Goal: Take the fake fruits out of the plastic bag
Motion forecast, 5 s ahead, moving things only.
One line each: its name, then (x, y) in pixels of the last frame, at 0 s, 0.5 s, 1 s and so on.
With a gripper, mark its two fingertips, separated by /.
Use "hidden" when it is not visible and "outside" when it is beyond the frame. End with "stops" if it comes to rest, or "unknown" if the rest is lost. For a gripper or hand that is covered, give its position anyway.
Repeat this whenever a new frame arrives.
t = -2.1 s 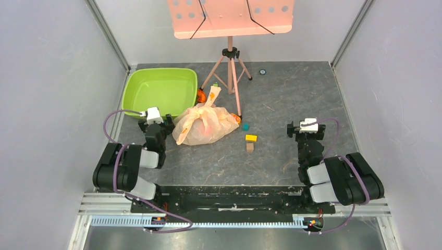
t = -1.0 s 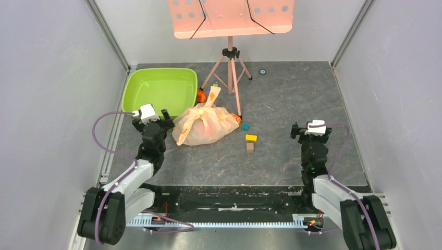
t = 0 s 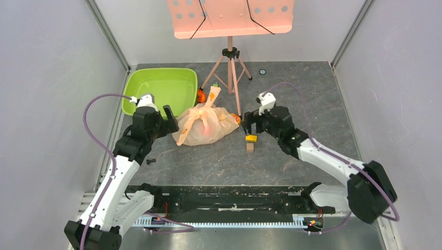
translucent peach plastic bag: (205, 124) (205, 124) (205, 124) (205, 124) (206, 124) (210, 127) (222, 139) (230, 148) (230, 151) stops
robot's left gripper: (157, 127)/(176, 121) (147, 131)/(167, 124) (155, 130)/(174, 126) (158, 131)/(177, 127) (159, 131)/(178, 128) (160, 131)/(179, 128) (169, 126)/(186, 126) (198, 128)/(212, 137) (210, 132)/(215, 150) (218, 139)/(216, 158) (223, 144)/(220, 160)
robot's right gripper: (242, 122)/(259, 114) (247, 115)/(266, 107) (238, 126)/(254, 115) (209, 116)/(220, 104) (202, 120)/(211, 109) (210, 114)/(210, 114) (231, 127)/(232, 127) (242, 140)/(242, 140) (239, 145)/(239, 144) (237, 148)/(237, 148) (237, 148)/(237, 148)

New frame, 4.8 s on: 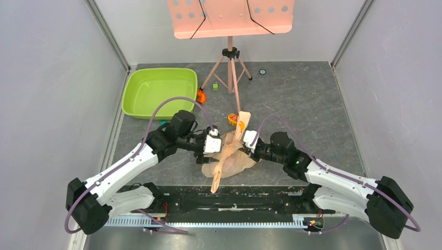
translucent peach plastic bag: (229, 154) (228, 154) (229, 152) (235, 147) (231, 148) (231, 149) (231, 150) (231, 150) (231, 150) (230, 146) (230, 146)
robot's left gripper: (222, 141)/(219, 160) (224, 149)/(223, 158) (222, 150)/(222, 150) (215, 143)/(215, 143) (210, 141)/(210, 141) (211, 141)/(211, 141) (210, 141)/(210, 141) (210, 141)/(210, 141) (208, 141)/(208, 141) (202, 134)/(202, 134) (202, 136)/(208, 141)
robot's right gripper: (237, 148)/(237, 148) (237, 148)/(237, 147) (244, 137)/(244, 137) (258, 131)/(258, 131) (251, 140)/(266, 131) (242, 141)/(252, 126) (239, 138)/(248, 123) (236, 135)/(245, 119) (241, 129)/(241, 128) (256, 119)/(256, 119) (257, 121)/(257, 121)

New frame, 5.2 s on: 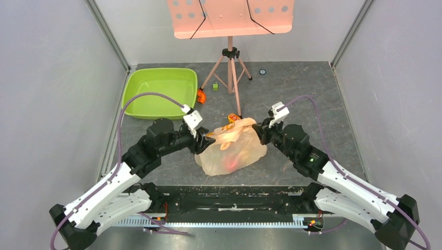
translucent peach plastic bag: (230, 148) (230, 148) (230, 148) (230, 148) (230, 148) (230, 149) (229, 148) (230, 145) (232, 136) (238, 123) (240, 126)
red fake fruit: (231, 164) (231, 164) (231, 164) (231, 164) (231, 164) (231, 164) (230, 163) (230, 161) (234, 155) (239, 143) (237, 143)
robot's left gripper: (209, 131)/(215, 139) (227, 135)/(231, 148) (227, 136)/(231, 147) (224, 129)/(229, 142) (228, 139)/(228, 139) (224, 142)/(224, 142) (224, 143)/(224, 143) (224, 143)/(224, 143) (217, 123)/(217, 123) (203, 92)/(203, 92) (220, 115)/(220, 115)
robot's right gripper: (253, 125)/(253, 125) (251, 127)/(251, 127) (251, 128)/(251, 128) (251, 128)/(251, 128) (251, 129)/(251, 129) (244, 137)/(253, 121) (239, 138)/(242, 120) (238, 129)/(239, 128) (244, 103)/(244, 103) (264, 82)/(264, 82) (250, 111)/(267, 100)

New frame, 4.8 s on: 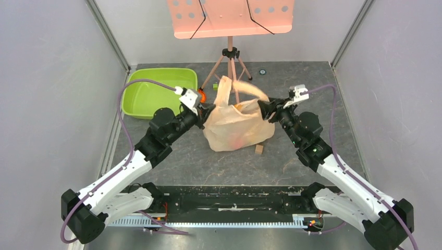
translucent peach plastic bag: (238, 122) (241, 129) (241, 130) (239, 131) (238, 131) (236, 122) (236, 135) (236, 137) (234, 138) (229, 139) (227, 138)
robot's left gripper: (215, 105)/(215, 105) (220, 115)/(220, 115) (220, 115)/(221, 116) (221, 103)/(231, 118) (235, 115)/(235, 116) (227, 75)/(227, 75) (220, 117)/(220, 117) (222, 123)/(222, 123) (221, 125)/(221, 125) (219, 127)/(219, 128) (206, 100)/(213, 107)
robot's right gripper: (259, 100)/(268, 97) (248, 114)/(262, 97) (247, 103)/(250, 98) (243, 103)/(243, 103) (243, 102)/(243, 101) (251, 73)/(252, 73) (254, 113)/(267, 103) (250, 100)/(258, 91) (222, 119)/(222, 119) (242, 137)/(242, 137) (238, 137)/(238, 137)

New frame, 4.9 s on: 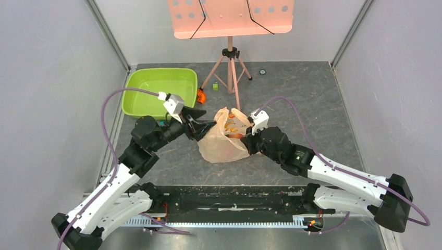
robot's left gripper: (207, 111)/(216, 121) (228, 91)/(228, 91) (249, 123)/(249, 123) (238, 136)/(238, 136) (236, 140)/(236, 140) (221, 140)/(221, 140) (214, 140)/(214, 140) (220, 142)/(220, 142) (213, 149)/(213, 149) stops
robot's right gripper: (241, 138)/(241, 138) (238, 136)/(238, 136) (239, 135)/(239, 134) (240, 136)/(241, 136) (241, 137)/(241, 137) (249, 136)/(250, 136) (256, 138)/(256, 138) (230, 142)/(231, 142) (230, 157)/(231, 156) (229, 155)/(231, 154) (226, 140)/(229, 139)

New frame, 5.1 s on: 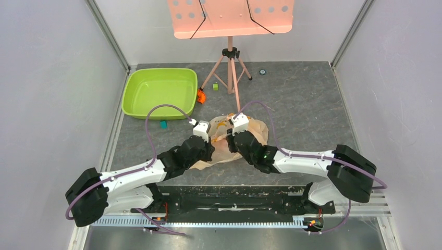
robot's left gripper: (214, 148)/(214, 148) (216, 145)/(216, 145) (230, 137)/(230, 137) (229, 142)/(229, 142) (232, 130)/(232, 130) (233, 136)/(233, 136) (237, 146)/(237, 146) (235, 160)/(235, 160) (221, 165)/(221, 165) (217, 164)/(217, 164) (222, 155)/(223, 155)
robot's right gripper: (227, 137)/(230, 135) (225, 130)/(229, 129) (229, 134)/(229, 134) (232, 135)/(232, 135) (234, 138)/(235, 138) (237, 139)/(237, 139) (240, 144)/(240, 144) (242, 147)/(242, 147) (242, 151)/(244, 151) (239, 156)/(242, 154) (232, 141)/(236, 139)

